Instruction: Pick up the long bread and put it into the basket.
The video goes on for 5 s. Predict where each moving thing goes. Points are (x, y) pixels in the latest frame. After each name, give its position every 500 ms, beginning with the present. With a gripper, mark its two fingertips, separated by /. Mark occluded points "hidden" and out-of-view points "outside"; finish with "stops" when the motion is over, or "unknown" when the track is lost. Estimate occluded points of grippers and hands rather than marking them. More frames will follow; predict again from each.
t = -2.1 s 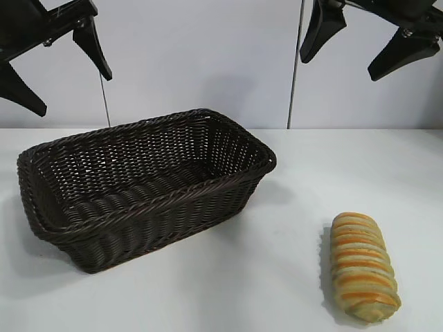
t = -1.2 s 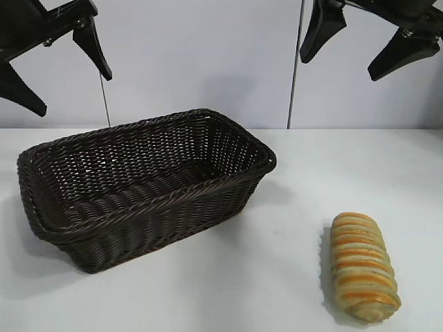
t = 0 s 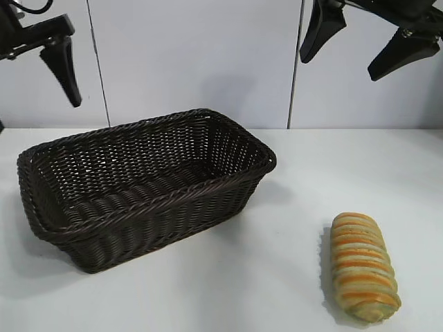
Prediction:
dark wicker basket: (144, 188) (144, 188) (144, 188) (146, 189) (152, 183) (161, 164) (171, 146) (189, 177) (188, 187) stops
left gripper: (1, 130)/(77, 106) (0, 173)/(60, 145) (8, 221)/(72, 186) (27, 232)/(79, 206) (37, 205)/(74, 199) (52, 174)/(85, 167) (66, 143)/(97, 136) (86, 176)/(118, 169) (79, 180)/(127, 173) (52, 152)/(122, 132) (33, 115)/(100, 89)

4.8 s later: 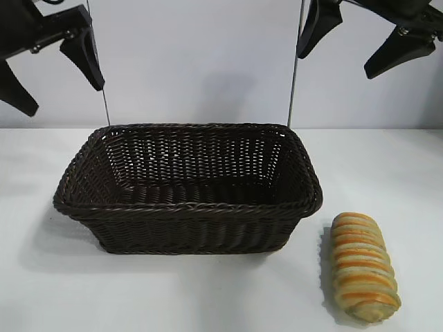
right gripper: (300, 57)/(368, 77) (300, 60)/(370, 80) (301, 62)/(370, 82) (301, 62)/(370, 82) (301, 61)/(369, 81) (300, 58)/(369, 79) (388, 53)/(418, 75) (437, 125)/(442, 149) (425, 222)/(442, 244) (393, 242)/(442, 263) (350, 257)/(436, 273)

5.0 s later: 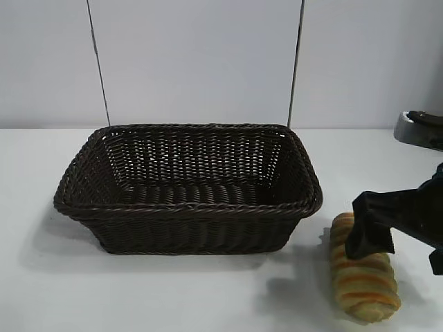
long striped bread: (363, 267) (369, 267) (373, 267) (360, 191) (348, 145) (282, 154) (217, 164) (183, 173) (189, 183) (196, 192) (197, 193)
right gripper: (350, 257)/(436, 273) (361, 271)/(410, 275) (377, 279)/(393, 270) (363, 196)/(379, 189) (353, 151)/(368, 143) (295, 159)/(309, 152) (237, 167)/(250, 161) (201, 163)/(212, 156) (193, 143)/(202, 133) (185, 123)/(192, 110) outside

